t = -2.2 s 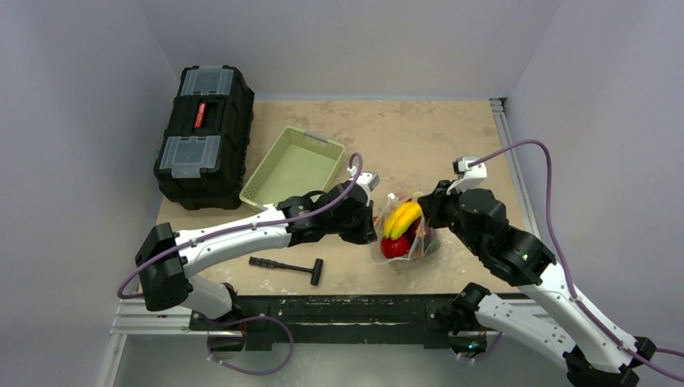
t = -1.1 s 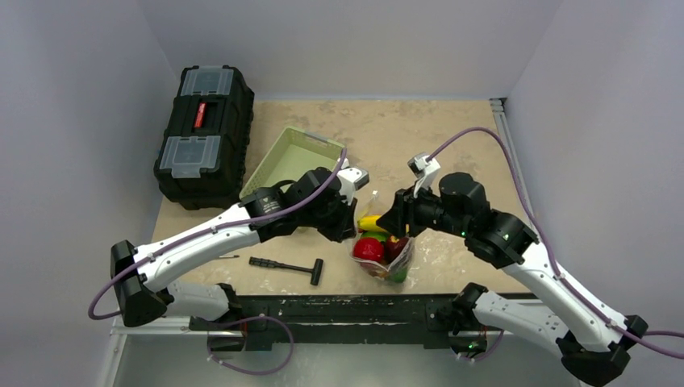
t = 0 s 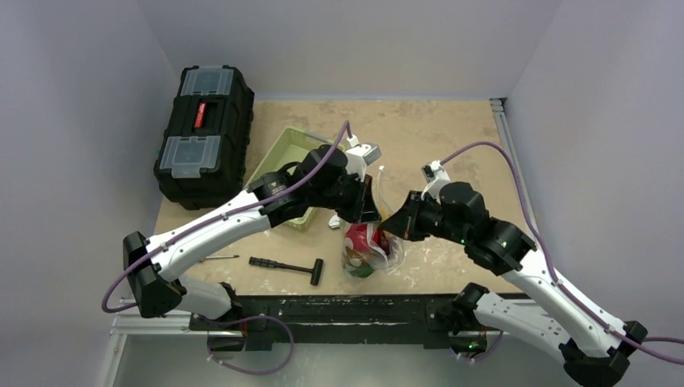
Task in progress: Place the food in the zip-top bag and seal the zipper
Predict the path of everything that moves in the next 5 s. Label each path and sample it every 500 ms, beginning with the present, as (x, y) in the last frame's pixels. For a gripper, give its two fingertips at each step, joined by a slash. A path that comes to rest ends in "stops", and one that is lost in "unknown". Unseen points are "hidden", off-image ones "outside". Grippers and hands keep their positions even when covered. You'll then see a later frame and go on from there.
clear zip-top bag of toy food: (371, 242) (374, 246) (367, 249) (362, 252) (362, 251) (364, 250) (365, 250) (367, 251) (363, 252) (354, 250) (345, 248)
robot's left gripper: (380, 218)/(381, 219) (377, 229)/(378, 229) (362, 228)/(372, 231) (352, 215)/(377, 217) (361, 205)/(383, 203) (367, 201)/(379, 202) (369, 200)/(381, 202) (375, 205)/(376, 205) (367, 210)/(368, 211) (362, 221)/(362, 222) (356, 226)/(356, 227)
robot's right gripper: (381, 225)/(382, 225) (381, 232)/(382, 232) (377, 228)/(378, 228) (373, 227)/(374, 227) (373, 227)/(374, 227) (375, 227)/(376, 227) (375, 226)/(376, 226) (370, 226)/(377, 224) (380, 216)/(398, 206) (373, 232)/(385, 212) (367, 239)/(375, 218)

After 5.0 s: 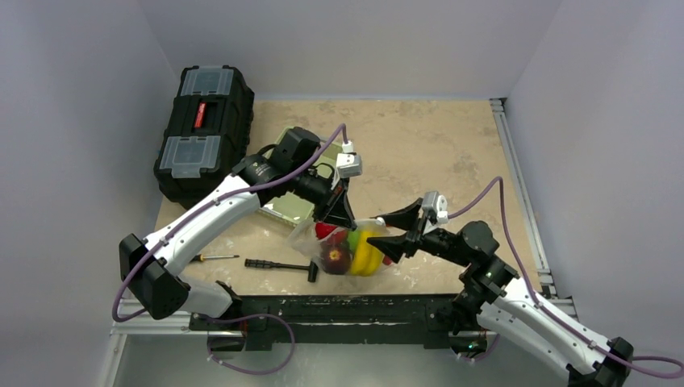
robot's left gripper: (356, 226)/(356, 227) (358, 219)/(357, 235) (374, 196)/(378, 218) (383, 206)/(385, 226) (383, 218)/(383, 221) (377, 218)/(377, 220) (374, 212)/(375, 218) (362, 217)/(364, 226) (360, 219)/(360, 220) stops
robot's right gripper: (367, 239)/(374, 219) (368, 229)/(368, 228) (367, 230)/(368, 228) (367, 230)/(368, 229) (367, 230)/(368, 229) (370, 222)/(371, 221) (370, 222)/(370, 221) (370, 227)/(371, 225) (367, 220)/(374, 209) (366, 206)/(378, 195) (366, 211)/(372, 206)

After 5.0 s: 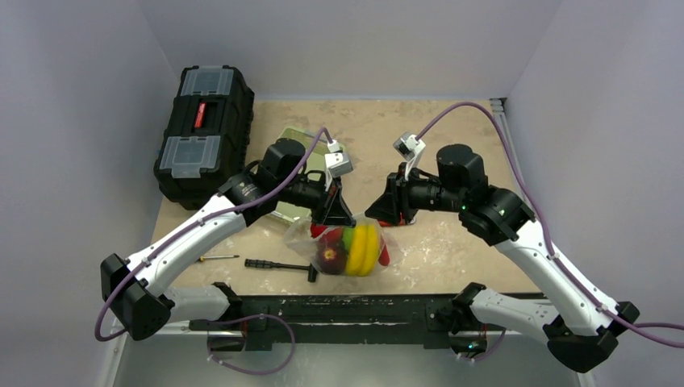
robot's left gripper: (356, 222)/(356, 223) (355, 224)/(355, 225) (356, 226)/(356, 228) (357, 226)/(357, 227) (356, 230)/(356, 231) (355, 232)/(355, 233) (356, 231)/(356, 231) (355, 228)/(355, 229) (356, 228)/(356, 228) (356, 227)/(356, 228) (354, 216)/(358, 238)
robot's right gripper: (366, 212)/(372, 206) (366, 213)/(367, 211) (365, 216)/(366, 215) (365, 218)/(366, 216) (359, 221)/(360, 219) (352, 225)/(353, 223) (362, 237)/(367, 222) (368, 222)/(370, 217) (363, 215)/(364, 212) stops

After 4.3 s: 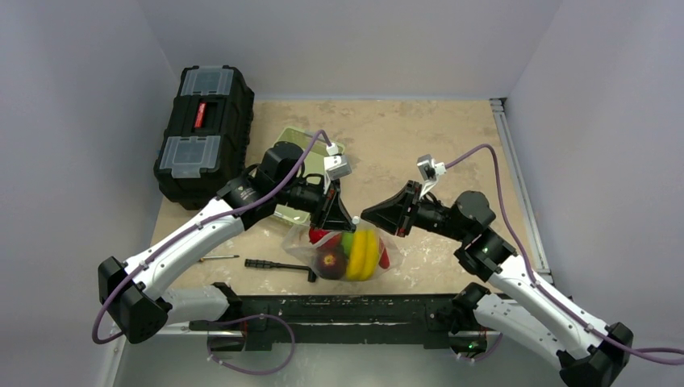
robot's left gripper: (356, 227)/(356, 228) (355, 224)/(357, 232) (357, 210)/(362, 229) (363, 214)/(365, 223) (365, 218)/(366, 219) (356, 225)/(357, 226) (357, 225)/(358, 226) (357, 225)/(357, 226) (356, 224)/(356, 225) (351, 231)/(351, 233) (350, 236)/(350, 238)
robot's right gripper: (361, 214)/(362, 212) (364, 213)/(364, 212) (363, 212)/(364, 211) (365, 212)/(366, 211) (374, 208)/(374, 207) (399, 192)/(400, 191) (357, 223)/(361, 215) (361, 218)/(362, 217) (389, 201)/(390, 200) (382, 190)/(389, 185) (368, 226)/(377, 206)

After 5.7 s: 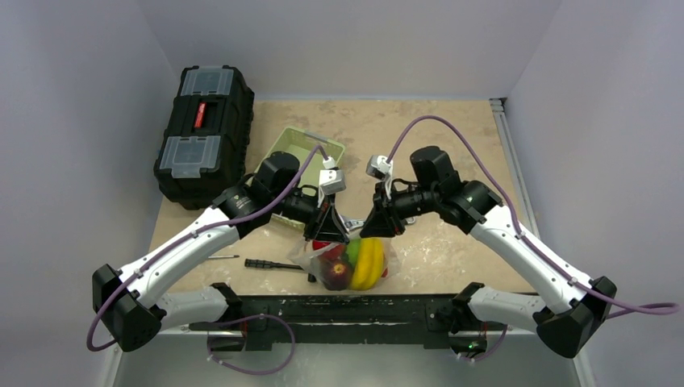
clear zip-top bag of toy food: (347, 262) (350, 244) (350, 245) (348, 258) (348, 258) (348, 258) (354, 242) (358, 235) (364, 234) stops
robot's left gripper: (349, 238)/(349, 240) (351, 226)/(351, 227) (352, 222)/(352, 224) (351, 235)/(351, 236) (351, 238)/(351, 240) (354, 236)/(354, 238) (356, 223)/(356, 225) (354, 216)/(354, 217) (341, 214)/(351, 228) (354, 208)/(364, 232) (358, 202)/(364, 219)
robot's right gripper: (361, 234)/(362, 231) (378, 208)/(379, 207) (403, 196)/(405, 196) (362, 228)/(371, 209) (363, 239)/(366, 225) (358, 236)/(360, 226) (364, 220)/(365, 219) (385, 207)/(386, 207) (393, 212)/(394, 212) stops

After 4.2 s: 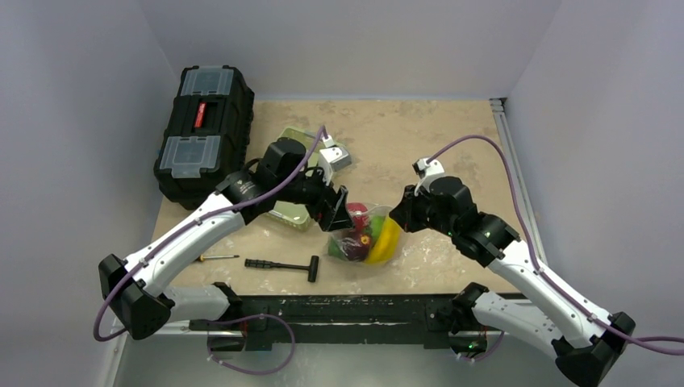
clear zip-top bag of toy food: (364, 234) (364, 235) (363, 236) (362, 237) (359, 241) (361, 245) (360, 257) (362, 262) (365, 244) (379, 226) (400, 224)
robot's left gripper: (342, 205)/(355, 225) (354, 202)/(364, 227) (357, 208)/(361, 218) (358, 218)/(359, 220) (360, 223)/(360, 225) (360, 227)/(360, 229) (360, 234)/(359, 236) (357, 238)/(357, 240) (358, 227)/(358, 229) (363, 212)/(364, 214) (357, 217)/(358, 220)
robot's right gripper: (391, 213)/(393, 213) (389, 215)/(390, 215) (390, 215)/(392, 215) (383, 220)/(391, 215) (368, 231)/(378, 214) (381, 223)/(398, 197) (362, 245)/(365, 217) (360, 243)/(360, 234) (362, 226)/(363, 224) (391, 206)/(393, 206) (416, 204)/(418, 204)

